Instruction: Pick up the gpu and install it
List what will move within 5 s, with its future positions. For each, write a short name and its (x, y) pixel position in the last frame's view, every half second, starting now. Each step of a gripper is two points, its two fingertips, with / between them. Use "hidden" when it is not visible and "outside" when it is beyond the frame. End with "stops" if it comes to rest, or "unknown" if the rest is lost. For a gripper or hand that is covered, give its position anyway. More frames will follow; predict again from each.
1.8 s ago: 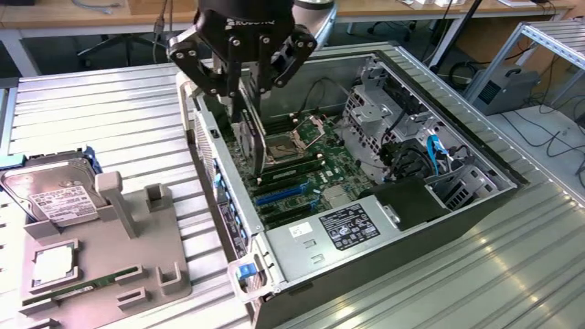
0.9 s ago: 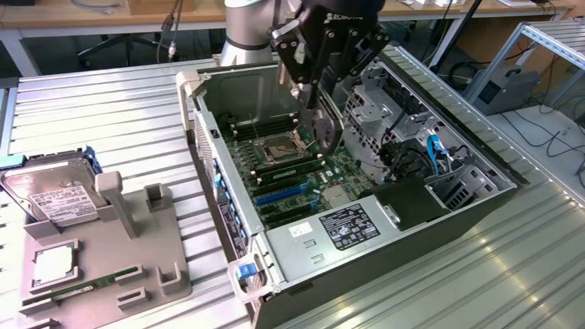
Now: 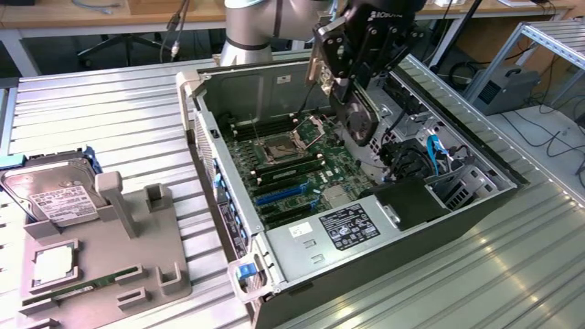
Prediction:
graphics card: (344, 99) (359, 95) (373, 92) (386, 90) (397, 87) (406, 85) (402, 91) (398, 98) (392, 107) stops
gripper: (356, 95)/(345, 97) (368, 93)/(357, 94) (385, 90)/(374, 91) (399, 87)/(388, 89) (408, 85)/(398, 87) (418, 83)/(408, 85) (414, 90)/(405, 91) (410, 98)/(401, 99) (405, 106)/(396, 108) (402, 111)/(393, 113) (401, 110)/(392, 112)

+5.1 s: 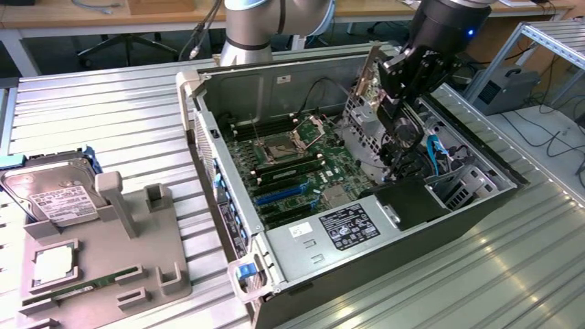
graphics card: (388, 108) (385, 102) (384, 100) (384, 100) (384, 100) (384, 101) (382, 101) (381, 102) (380, 103) stops
gripper: (401, 110)/(392, 111) (395, 105)/(387, 107) (394, 104)/(386, 106) (394, 104)/(386, 106) (394, 104)/(386, 106) (394, 104)/(386, 106) (393, 103)/(385, 106) (392, 103)/(385, 106) stops

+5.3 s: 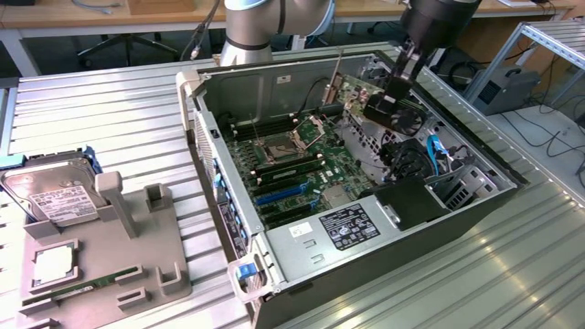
graphics card: (376, 104) (375, 105) (374, 106) (373, 107) (372, 108) (371, 109) (371, 110) (371, 110) (371, 111) (368, 113) (363, 115)
gripper: (387, 102)/(384, 108) (385, 102)/(384, 109) (384, 102)/(385, 109) (383, 102)/(385, 109) (382, 102)/(385, 110) (381, 103)/(385, 110) (380, 103)/(385, 110) (379, 103)/(385, 110) (377, 104)/(383, 112) (375, 106)/(381, 113) (372, 106)/(378, 114)

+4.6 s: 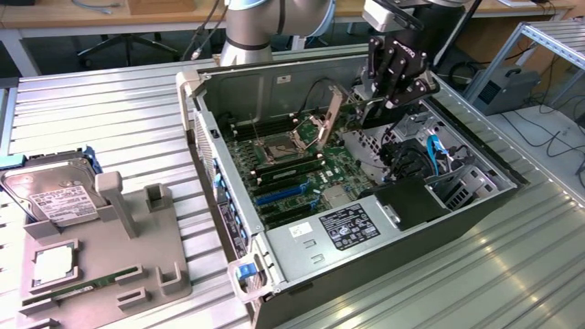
graphics card: (367, 113) (362, 115) (360, 116) (360, 116) (360, 117) (359, 119) (356, 124) (356, 125) (350, 126) (344, 127) (333, 130)
gripper: (375, 106)/(381, 113) (370, 107)/(376, 114) (368, 107)/(374, 115) (368, 107)/(374, 115) (368, 107)/(374, 115) (367, 110)/(373, 117) (364, 116)/(370, 123) (363, 117)/(369, 125) (360, 118)/(366, 125) (352, 120)/(357, 127) (343, 122)/(348, 130)

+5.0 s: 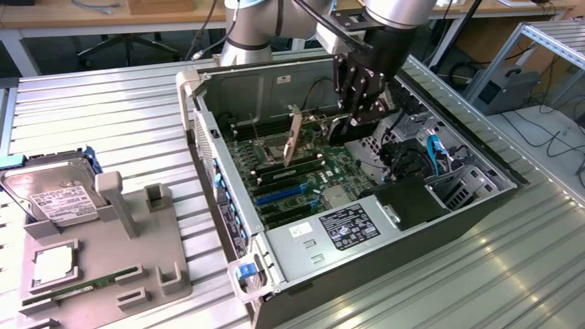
graphics card: (333, 130) (323, 132) (318, 134) (317, 136) (315, 141) (314, 143) (313, 145) (310, 149) (308, 153) stops
gripper: (343, 122)/(348, 130) (332, 125)/(337, 133) (328, 127)/(333, 135) (327, 130)/(332, 138) (324, 135)/(329, 143) (324, 136)/(329, 144) (323, 138)/(328, 146) (321, 142)/(326, 150) (319, 145)/(323, 153) stops

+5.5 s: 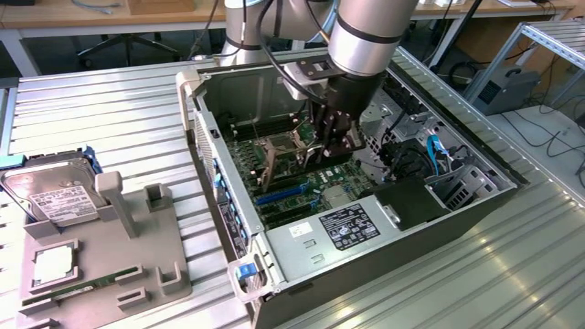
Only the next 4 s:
graphics card: (306, 157) (300, 161) (286, 169) (285, 170) (284, 172) (283, 174) (283, 176) stops
gripper: (318, 150)/(322, 158) (308, 156)/(312, 164) (299, 163)/(303, 170) (295, 164)/(299, 172) (295, 165)/(299, 173) (294, 166)/(298, 174) stops

